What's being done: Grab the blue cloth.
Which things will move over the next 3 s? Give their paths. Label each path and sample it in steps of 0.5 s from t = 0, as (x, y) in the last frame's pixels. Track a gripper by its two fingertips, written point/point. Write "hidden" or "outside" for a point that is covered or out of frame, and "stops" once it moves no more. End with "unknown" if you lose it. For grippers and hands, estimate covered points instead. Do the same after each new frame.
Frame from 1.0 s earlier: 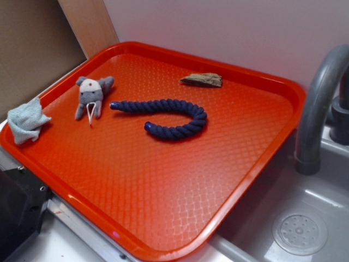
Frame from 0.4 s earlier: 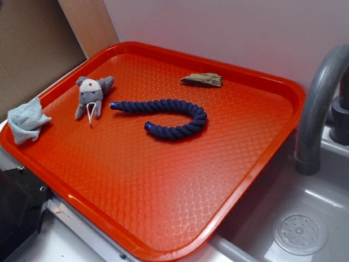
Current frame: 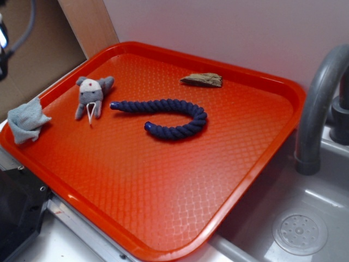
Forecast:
light blue cloth: (27, 121) (27, 121) (27, 122) (28, 123) (29, 124) (26, 117) (20, 69)
robot's right gripper: (5, 46)/(7, 70) (18, 86)/(17, 110) (18, 85)/(17, 110) (34, 107)/(32, 132) (37, 116)/(37, 130) (35, 115)/(35, 124) (25, 58)/(28, 63)

